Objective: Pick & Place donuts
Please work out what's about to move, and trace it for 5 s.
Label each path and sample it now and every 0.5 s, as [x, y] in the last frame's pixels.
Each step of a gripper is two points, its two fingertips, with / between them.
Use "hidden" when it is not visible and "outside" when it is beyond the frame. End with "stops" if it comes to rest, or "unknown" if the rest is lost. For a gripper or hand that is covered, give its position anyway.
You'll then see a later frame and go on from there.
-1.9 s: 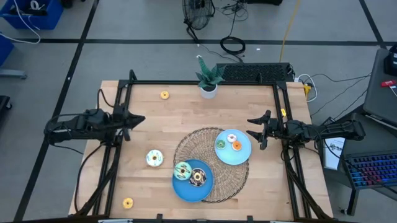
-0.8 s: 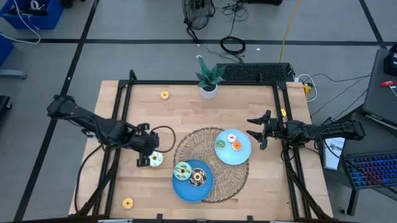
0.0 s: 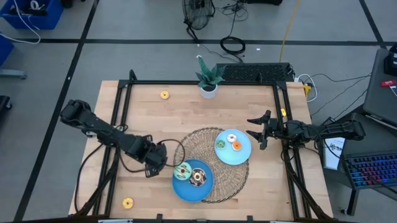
white sprinkled donut: hidden hidden hidden hidden [165, 171] [180, 180] [189, 190] [189, 188] [188, 188] hidden hidden
robot's left gripper: [154, 153]/[155, 162] [154, 155]/[155, 165] [154, 158]/[155, 166] [154, 164]/[154, 164] [165, 176]/[165, 177] [179, 186]/[179, 187] [188, 194]/[188, 195] [190, 190]/[189, 192] [189, 189]/[189, 192] [189, 188]/[186, 198] [188, 166]/[187, 178]

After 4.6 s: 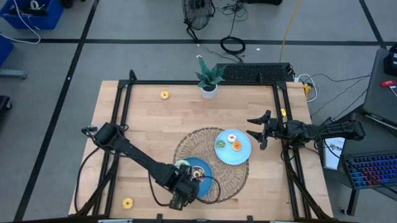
robot's left gripper: [189, 184]/[186, 195] [184, 151]/[184, 162] [165, 104]/[170, 111] [160, 86]/[169, 92] [159, 85]/[167, 89] [163, 91]/[171, 95] [161, 92]/[169, 95] [161, 94]/[169, 98] stops

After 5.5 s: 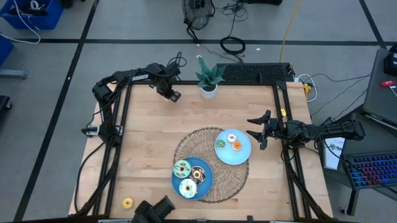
robot's left gripper: [167, 97]/[169, 99] [185, 105]/[186, 106] [201, 134]/[201, 136] [210, 141]/[209, 144] [210, 138]/[209, 140] [213, 130]/[213, 132] [208, 131]/[208, 133] [212, 130]/[212, 133] [214, 130]/[214, 133] [213, 132]/[213, 134] [212, 137]/[212, 140]
robot's right gripper: [246, 131]/[248, 122] [246, 131]/[248, 122] [246, 131]/[248, 122] [246, 132]/[247, 123] [243, 133]/[243, 127] [230, 137]/[230, 131] [213, 135]/[214, 128] [213, 135]/[214, 129] [213, 135]/[214, 129] [214, 132]/[214, 131] [213, 136]/[213, 136]

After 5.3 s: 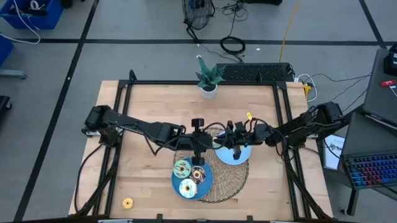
small yellow donut: [215, 141] [216, 139] [213, 149] [226, 152] [231, 153] [237, 154] stops
robot's left gripper: [212, 140]/[212, 142] [212, 139]/[212, 144] [206, 136]/[206, 151] [204, 136]/[204, 153] [204, 134]/[204, 151] [204, 133]/[204, 150] [199, 137]/[199, 155] [184, 132]/[187, 149] [170, 137]/[172, 153] [166, 140]/[166, 157] [166, 140]/[166, 156]
robot's right gripper: [213, 137]/[213, 137] [214, 137]/[214, 136] [216, 145]/[216, 144] [227, 149]/[227, 148] [232, 149]/[232, 148] [232, 154]/[232, 149] [231, 155]/[230, 148] [244, 148]/[242, 140] [245, 142]/[245, 135] [248, 122]/[252, 116] [245, 121]/[248, 115]

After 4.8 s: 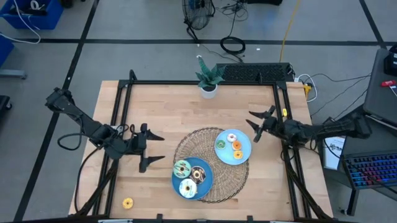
robot's left gripper: [166, 140]/[166, 156] [166, 140]/[166, 156] [165, 145]/[165, 160] [163, 172]/[164, 187] [135, 196]/[144, 208] [128, 198]/[137, 209] [121, 196]/[130, 207] [123, 199]/[132, 210] [126, 200]/[132, 207] [142, 193]/[145, 199] [169, 167]/[171, 173]

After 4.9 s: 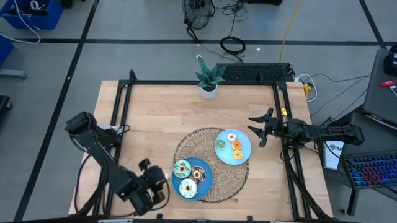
small yellow donut: hidden hidden [195, 149] [197, 142] [196, 140] [194, 140] [194, 135] [195, 136] [197, 138] [203, 142] [213, 149]
robot's left gripper: [164, 174]/[166, 180] [187, 158]/[189, 164] [195, 147]/[196, 153] [199, 139]/[200, 145] [196, 136]/[197, 142] [195, 139]/[194, 145] [195, 133]/[195, 139] [196, 135]/[196, 141] [197, 135]/[196, 141] [195, 133]/[195, 139] [192, 131]/[192, 138]
robot's right gripper: [247, 126]/[249, 119] [247, 126]/[249, 119] [247, 126]/[249, 119] [246, 134]/[246, 127] [219, 134]/[219, 127] [198, 133]/[198, 128] [198, 145]/[197, 140] [197, 139]/[196, 133] [196, 137]/[196, 134] [198, 133]/[198, 132] [211, 142]/[211, 142]

